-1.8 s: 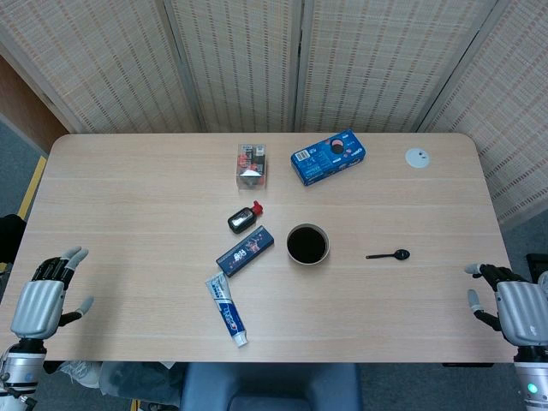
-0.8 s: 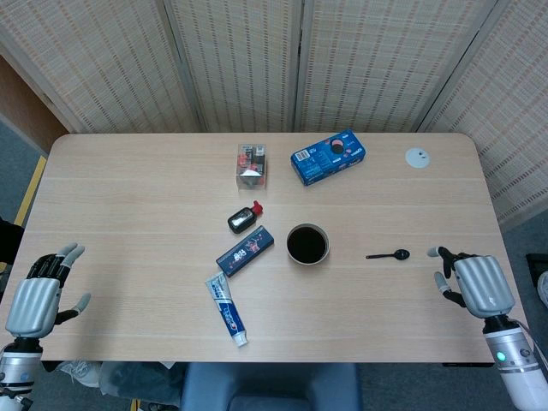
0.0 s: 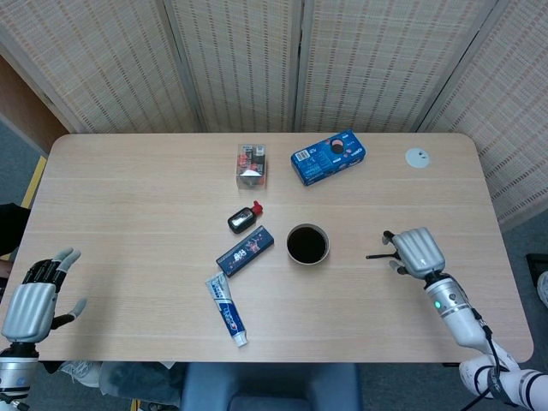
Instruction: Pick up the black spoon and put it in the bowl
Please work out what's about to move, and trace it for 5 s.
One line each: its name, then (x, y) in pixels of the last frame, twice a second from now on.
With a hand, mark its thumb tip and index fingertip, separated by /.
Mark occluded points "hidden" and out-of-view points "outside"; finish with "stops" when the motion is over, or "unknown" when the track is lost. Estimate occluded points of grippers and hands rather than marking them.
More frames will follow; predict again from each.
black spoon: (389, 255) (389, 255) (389, 255) (389, 255) (389, 255) (388, 255) (388, 254) (383, 249) (370, 242) (340, 239) (310, 236)
left robot hand: (85, 300)/(80, 252) (85, 300)/(80, 252) (82, 301)/(77, 254) (80, 301)/(75, 255) (80, 302)/(74, 255) (78, 303)/(72, 256) (76, 303)/(70, 256) (75, 303)/(69, 256) (74, 301)/(68, 254) (69, 302)/(61, 255) (65, 304)/(56, 256)
right robot hand: (391, 262)/(384, 242) (382, 261)/(375, 247) (376, 259)/(370, 251) (374, 259)/(369, 252) (373, 259)/(369, 254) (372, 259)/(368, 255) (371, 259)/(367, 254) (367, 253)/(364, 248) (356, 243)/(354, 237) (329, 236)/(327, 230) (299, 234)/(298, 228)

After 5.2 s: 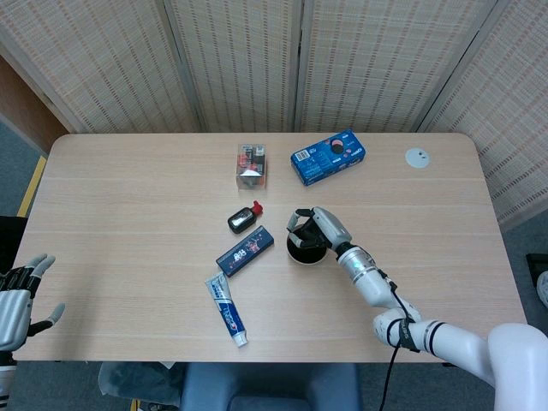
black spoon: (302, 237) (300, 240) (308, 241) (302, 235) (301, 243) (315, 240) (304, 233) (296, 240) (303, 244) (313, 241) (301, 234)
right robot hand: (290, 235)/(289, 229) (288, 237)/(286, 231) (297, 238)/(296, 232) (290, 232)/(289, 225) (289, 242)/(288, 236) (307, 237)/(305, 230) (293, 229)/(291, 222) (283, 238)/(281, 232) (292, 245)/(290, 239) (304, 238)/(302, 231) (289, 231)/(288, 225)

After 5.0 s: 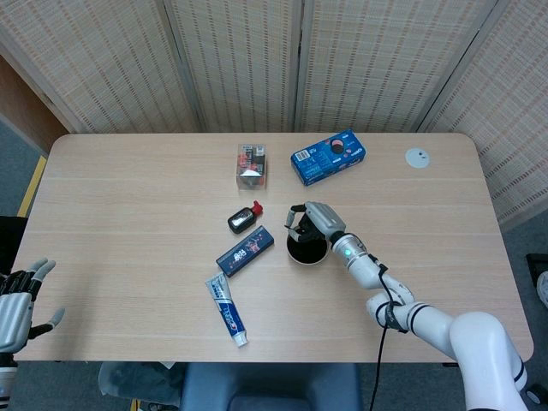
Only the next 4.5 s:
black spoon: (301, 234) (294, 243) (304, 241) (309, 237) (308, 237) (307, 241) (304, 244) (298, 243) stops
left robot hand: (63, 308)/(55, 262) (64, 307)/(56, 261) (67, 307)/(59, 260) (68, 306)/(60, 259) (67, 306)/(59, 260) (67, 307)/(59, 260) (70, 306)/(62, 259) (70, 304)/(63, 257) (85, 301)/(81, 254) (91, 298)/(86, 251)
right robot hand: (289, 231)/(288, 225) (280, 243)/(278, 237) (293, 241)/(291, 235) (299, 233)/(297, 227) (297, 234)/(296, 228) (297, 238)/(295, 232) (300, 243)/(296, 229) (312, 239)/(307, 216) (390, 224)/(385, 220) (457, 255)/(454, 251)

